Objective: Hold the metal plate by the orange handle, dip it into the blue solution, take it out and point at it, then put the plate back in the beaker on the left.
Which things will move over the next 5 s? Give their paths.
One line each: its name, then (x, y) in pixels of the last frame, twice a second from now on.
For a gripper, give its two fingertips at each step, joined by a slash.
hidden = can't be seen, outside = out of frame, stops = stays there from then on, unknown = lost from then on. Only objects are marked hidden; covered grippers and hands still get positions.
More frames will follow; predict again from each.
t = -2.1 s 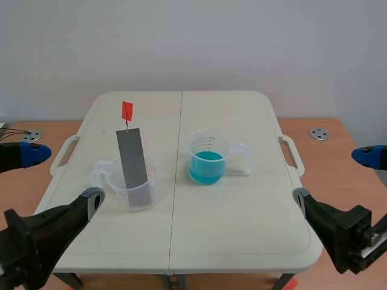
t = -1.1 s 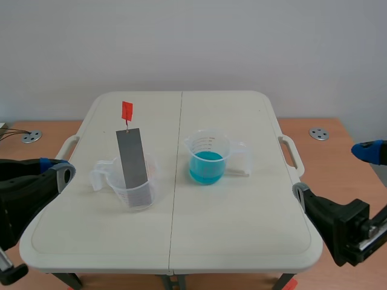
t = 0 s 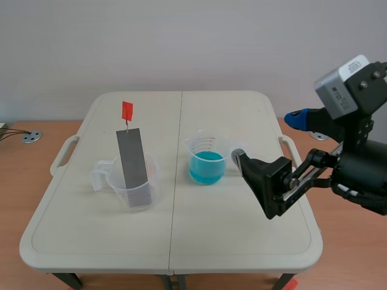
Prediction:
metal plate with orange handle: (134, 162) (134, 162) (134, 162) (134, 162) (134, 162) (134, 162) (134, 162) (132, 162) (127, 160) (118, 155) (107, 142)
robot's right gripper: (244, 151)/(293, 121) (208, 136)/(254, 113) (168, 129)/(212, 108) (138, 117)/(181, 99) (113, 114)/(156, 99) (103, 125)/(144, 111) (109, 119)/(132, 111) (112, 114)/(127, 109) (119, 111)/(120, 111) (98, 110)/(99, 110) (85, 96)/(86, 96)

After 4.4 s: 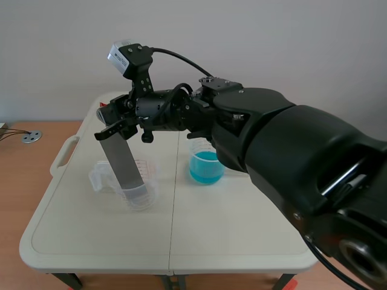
metal plate with orange handle: (121, 158) (105, 146) (115, 125) (137, 96) (187, 76) (213, 72) (214, 76) stops
robot's left gripper: outside outside outside outside (3, 252)/(3, 252) (62, 144)/(62, 144) (134, 125)/(134, 125) (167, 129)/(167, 129) (178, 124)/(178, 124) (168, 118)/(168, 118) (69, 138)/(69, 138)
robot's right gripper: (104, 111)/(105, 111) (84, 99)/(85, 98) (100, 80)/(102, 79) (126, 36)/(128, 35) (185, 16)/(187, 15) (219, 10)/(220, 9) stops

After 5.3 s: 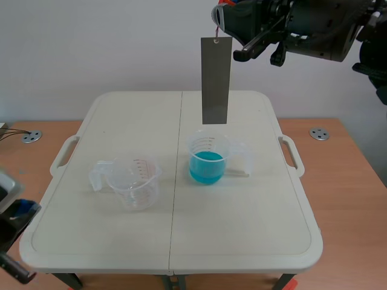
metal plate with orange handle: (216, 74) (211, 85) (206, 96) (204, 103) (209, 102) (211, 108) (213, 121) (212, 130) (212, 138) stops
robot's left gripper: (34, 208)/(34, 208) outside outside outside stops
robot's right gripper: (221, 11)/(222, 11) (224, 29)/(225, 28) (220, 47)/(221, 47) (215, 56)/(216, 55) (216, 44)/(217, 44) (216, 49)/(217, 49) (220, 88)/(220, 87) (215, 103)/(216, 103) stops

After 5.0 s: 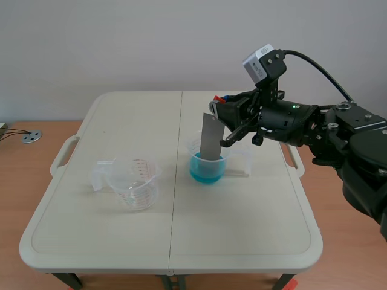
metal plate with orange handle: (212, 140) (211, 140) (211, 140) (208, 138) (203, 133) (200, 112) (205, 99) (214, 83) (216, 76) stops
robot's left gripper: outside outside outside outside outside outside outside (31, 181)/(31, 181) (97, 133)/(97, 133) (134, 130)/(134, 130) (164, 125)/(164, 125)
robot's right gripper: (215, 105)/(216, 104) (216, 103)/(216, 103) (215, 102)/(216, 101) (212, 96)/(213, 96) (204, 92)/(205, 91) (200, 64)/(201, 63) (206, 45)/(207, 44) (218, 25)/(219, 24) (221, 15)/(222, 14) stops

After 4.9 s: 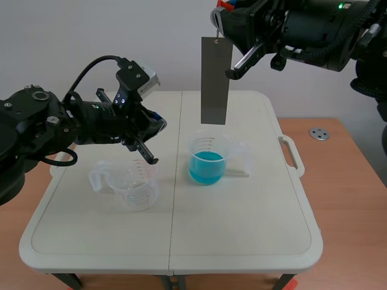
metal plate with orange handle: (216, 74) (216, 74) (216, 74) (215, 74) (210, 65) (168, 60) (126, 70) (110, 85) (117, 102) (119, 119) (122, 136)
robot's left gripper: (161, 124)/(161, 124) (175, 122)/(175, 122) (175, 122)/(175, 122) (115, 100)/(115, 100) (28, 127)/(28, 127) outside outside outside stops
robot's right gripper: (220, 13)/(222, 12) (220, 13)/(222, 12) (220, 13)/(222, 12) (220, 13)/(222, 12) (217, 3)/(218, 3) outside outside (82, 5)/(83, 4) (96, 40)/(98, 39) (103, 62)/(104, 61) (109, 84)/(110, 83)

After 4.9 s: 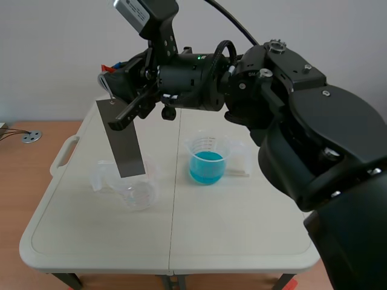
metal plate with orange handle: (122, 133) (123, 148) (127, 158) (132, 168) (135, 163) stops
robot's left gripper: outside outside outside outside outside outside outside outside/(2, 207) (8, 91)/(61, 132) (60, 104)/(105, 145) (60, 104)/(105, 146)
robot's right gripper: (107, 77)/(108, 76) (117, 101)/(118, 100) (122, 106)/(123, 106) (127, 128)/(128, 128) (125, 130)/(135, 128) (133, 118)/(168, 115) (154, 116)/(194, 110) (199, 106)/(237, 89) (247, 126)/(287, 102) (277, 139)/(320, 113) (272, 146)/(319, 116)

